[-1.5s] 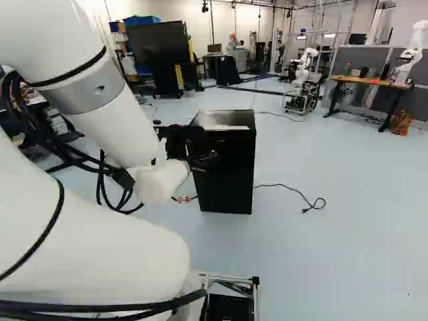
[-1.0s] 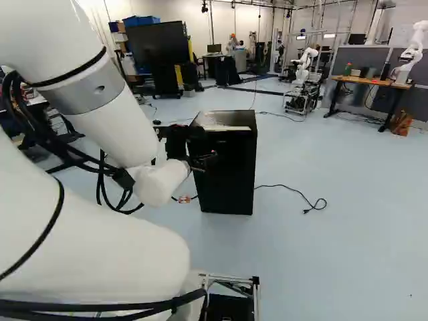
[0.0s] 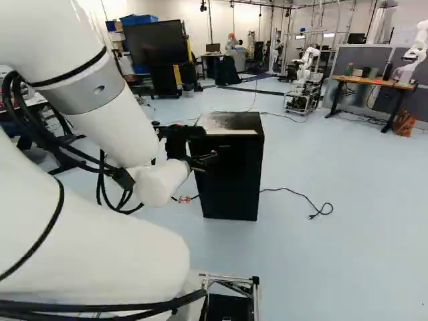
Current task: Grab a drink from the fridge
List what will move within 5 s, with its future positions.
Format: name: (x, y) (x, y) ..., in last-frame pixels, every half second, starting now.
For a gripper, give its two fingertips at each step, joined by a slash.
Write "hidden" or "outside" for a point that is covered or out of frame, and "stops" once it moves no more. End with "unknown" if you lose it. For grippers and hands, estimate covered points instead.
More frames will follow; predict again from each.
black mini fridge door: (229, 177) (232, 179) (236, 181) (241, 183) (248, 185) (252, 186) stops
robot's right gripper: (185, 152)/(215, 152) (185, 152)/(215, 152) (185, 152)/(215, 152) (185, 152)/(215, 152) (185, 152)/(215, 152) (185, 152)/(215, 152) (185, 150)/(214, 152) (183, 143)/(212, 147) (183, 139)/(211, 145) (185, 140)/(211, 147) (188, 142)/(212, 150)

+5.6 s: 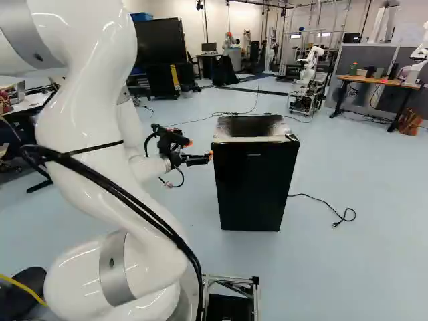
black mini fridge door: (253, 186) (253, 186) (253, 186) (253, 186) (253, 186) (253, 186) (253, 186) (253, 187) (254, 191) (255, 196) (256, 196)
robot's right gripper: (195, 144)/(215, 153) (203, 147)/(219, 159) (205, 146)/(220, 159) (206, 146)/(222, 159) (209, 146)/(224, 159) (211, 146)/(226, 159) (214, 146)/(228, 159) (215, 147)/(230, 161) (221, 151)/(236, 166) (228, 156)/(244, 172) (234, 163)/(250, 180)

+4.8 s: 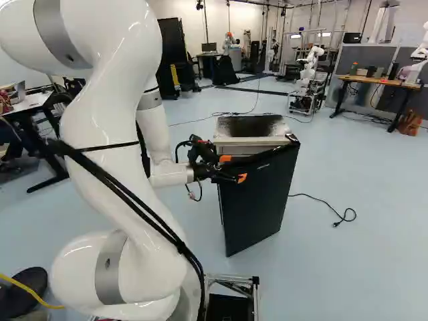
black mini fridge door: (255, 196) (256, 197) (260, 201) (265, 205) (272, 208) (280, 212) (290, 216) (300, 218) (310, 219) (318, 218) (322, 217)
red soda can: hidden hidden hidden hidden (270, 181) (276, 184) (283, 187) (291, 189) (299, 190) (306, 191) (308, 191)
robot's right gripper: (232, 160)/(248, 177) (233, 167)/(251, 185) (233, 176)/(253, 195) (243, 184)/(263, 207) (259, 191)/(277, 220) (277, 198)/(292, 234) (297, 203)/(308, 244) (317, 206)/(324, 248) (337, 207)/(341, 249) (357, 207)/(358, 250) (359, 208)/(361, 251)

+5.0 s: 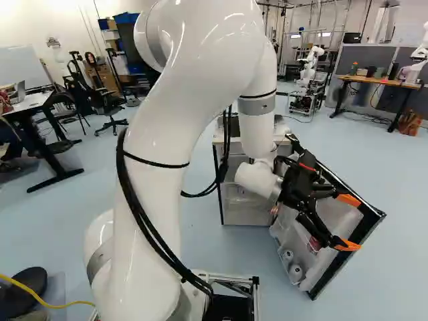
robot's right gripper: (359, 208)/(361, 251) (342, 206)/(352, 250) (317, 195)/(335, 233) (290, 179)/(312, 207) (279, 175)/(301, 198) (277, 180)/(298, 202) (278, 181)/(298, 202) (284, 177)/(303, 197) (285, 176)/(303, 198) (295, 175)/(313, 199) (300, 175)/(319, 199)

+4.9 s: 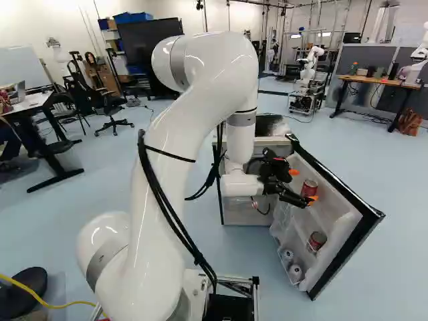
robot's right gripper: (300, 175)/(318, 199) (298, 174)/(318, 197) (300, 174)/(320, 197) (307, 178)/(319, 192) (310, 181)/(317, 189) (311, 177)/(318, 185) (313, 175)/(320, 183) (316, 180)/(317, 181) (316, 180)/(317, 182) (305, 172)/(324, 192) (299, 172)/(323, 198)

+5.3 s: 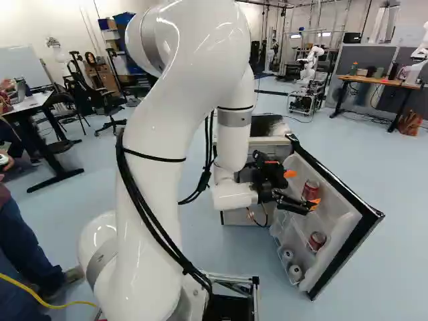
robot's right gripper: (298, 176)/(321, 202) (295, 178)/(318, 203) (293, 176)/(315, 198) (298, 176)/(320, 198) (299, 178)/(320, 201) (302, 177)/(323, 200) (309, 181)/(322, 195) (313, 184)/(320, 192) (313, 184)/(321, 193) (314, 183)/(322, 192) (316, 178)/(324, 187)

